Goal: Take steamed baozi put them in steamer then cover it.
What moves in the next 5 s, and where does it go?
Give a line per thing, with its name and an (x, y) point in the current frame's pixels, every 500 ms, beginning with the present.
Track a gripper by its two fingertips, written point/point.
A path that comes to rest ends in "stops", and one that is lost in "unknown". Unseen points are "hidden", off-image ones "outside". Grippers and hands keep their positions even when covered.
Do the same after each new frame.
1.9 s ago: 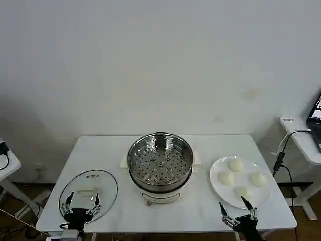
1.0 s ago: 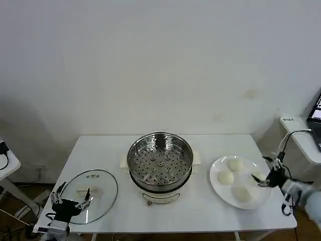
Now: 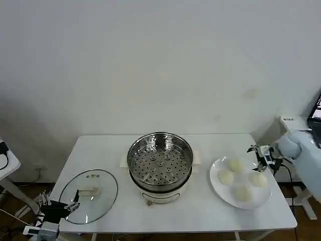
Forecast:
white baozi: (236, 165) (236, 165) (236, 165) (237, 163) (240, 155) (234, 142) (207, 127) (178, 132) (162, 141) (158, 145) (157, 146)
robot's left gripper: (59, 180)/(80, 186) (56, 182)/(77, 188) (56, 182)/(77, 188) (57, 182)/(78, 188) (59, 181)/(79, 188) (61, 181)/(81, 188) (58, 183)/(78, 190) (53, 184)/(74, 191) (52, 185)/(73, 192) stops
robot's right gripper: (246, 171)/(242, 157) (239, 172)/(234, 158) (237, 173)/(233, 161) (238, 172)/(234, 162) (244, 164)/(240, 153) (233, 143)/(229, 131) (200, 130)/(194, 119) (174, 142)/(164, 133) (164, 148)/(153, 142) (161, 150)/(150, 146) (164, 152)/(149, 147)

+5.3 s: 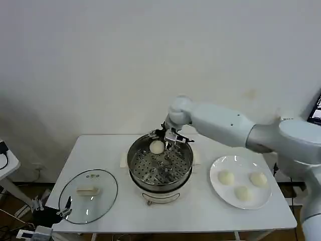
white baozi: (226, 177) (226, 177) (226, 177) (226, 177) (226, 177) (226, 177) (227, 175) (226, 162) (210, 139) (179, 136) (151, 154)
robot's left gripper: (52, 186)/(73, 192) (58, 183)/(78, 190) (63, 181)/(83, 189) (64, 182)/(83, 190) (61, 184)/(80, 192) (61, 183)/(80, 191) (60, 184)/(79, 192) (61, 183)/(80, 191) (62, 181)/(81, 189) (58, 177)/(78, 185) (59, 175)/(78, 183)
robot's right gripper: (168, 148)/(153, 142) (198, 137)/(186, 125) (230, 158)/(223, 143) (234, 177)/(229, 162) (228, 186)/(223, 171) (226, 186)/(222, 172) (227, 184)/(223, 172) (228, 168)/(225, 156) (205, 140)/(202, 128) (165, 146)/(162, 133) (149, 163)/(146, 151)

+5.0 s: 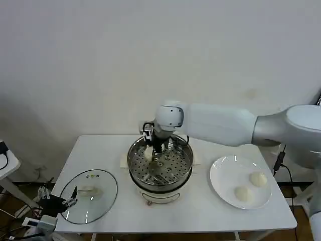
white baozi: (151, 154) (145, 161) stops
white baozi: (243, 193) (243, 193) (243, 193) (243, 193) (243, 193) (243, 193) (243, 193) (243, 193) (243, 193) (243, 193) (245, 184)
robot's left gripper: (59, 175)/(78, 183) (59, 176)/(78, 183) (58, 176)/(78, 183) (58, 176)/(78, 184) (63, 175)/(82, 184) (68, 177)/(86, 186) (68, 180)/(86, 189) (66, 180)/(84, 189) stops
robot's right gripper: (149, 163)/(146, 151) (144, 169)/(142, 157) (142, 172)/(140, 156) (152, 161)/(148, 145) (200, 155)/(195, 139) (241, 178)/(234, 161) (252, 198)/(244, 181) (249, 202)/(242, 186) (246, 202)/(240, 187) (244, 201)/(240, 190) (247, 193)/(243, 182)

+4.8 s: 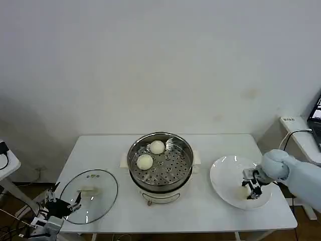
white baozi: (244, 192) (246, 171) (218, 165) (190, 159) (162, 153) (160, 165) (160, 171) (160, 174) stops
robot's left gripper: (65, 180)/(83, 189) (64, 178)/(82, 187) (61, 178)/(80, 186) (55, 178)/(74, 186) (47, 180)/(67, 188) (44, 181)/(64, 189) (42, 182)/(63, 189) (42, 181)/(63, 188) (43, 179)/(63, 187) (49, 174)/(68, 182) (58, 170)/(76, 179)
robot's right gripper: (245, 199)/(241, 188) (245, 176)/(241, 164) (224, 146)/(220, 134) (187, 143)/(181, 132) (165, 162)/(157, 152) (165, 172)/(154, 165) (165, 177)/(154, 171) (168, 181)/(153, 172) (171, 171)/(156, 161) (197, 154)/(187, 139) (240, 166)/(234, 150)

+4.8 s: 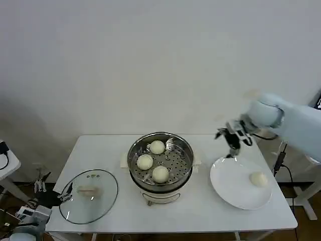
white baozi: (258, 179) (258, 179) (258, 179) (258, 179) (258, 179) (259, 176) (255, 167) (225, 140) (189, 139) (176, 150) (175, 155)
robot's right gripper: (224, 160)/(217, 143) (252, 177)/(247, 161) (262, 183)/(258, 167) (262, 185)/(259, 170) (258, 186)/(255, 172) (259, 185)/(257, 174) (258, 175)/(255, 163) (223, 144)/(221, 132) (183, 147)/(181, 134) (175, 158)/(174, 146) (175, 162)/(174, 150)

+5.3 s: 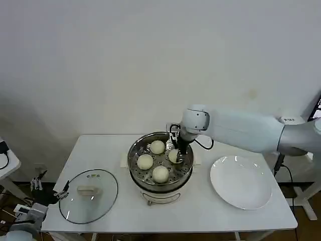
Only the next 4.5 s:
robot's left gripper: (52, 168)/(71, 177) (51, 168)/(70, 177) (51, 168)/(70, 176) (52, 168)/(71, 176) (58, 164)/(77, 172) (64, 165)/(81, 174) (68, 172)/(80, 184) (81, 180)/(86, 192) (86, 183)/(89, 195) (85, 177)/(87, 189)
robot's right gripper: (175, 163)/(173, 151) (174, 166)/(173, 150) (174, 157)/(173, 142) (174, 149)/(174, 132) (183, 135)/(189, 116) (205, 127)/(221, 114) (247, 156)/(267, 150) (256, 170)/(277, 166) (256, 176)/(277, 173) (256, 178)/(277, 175)

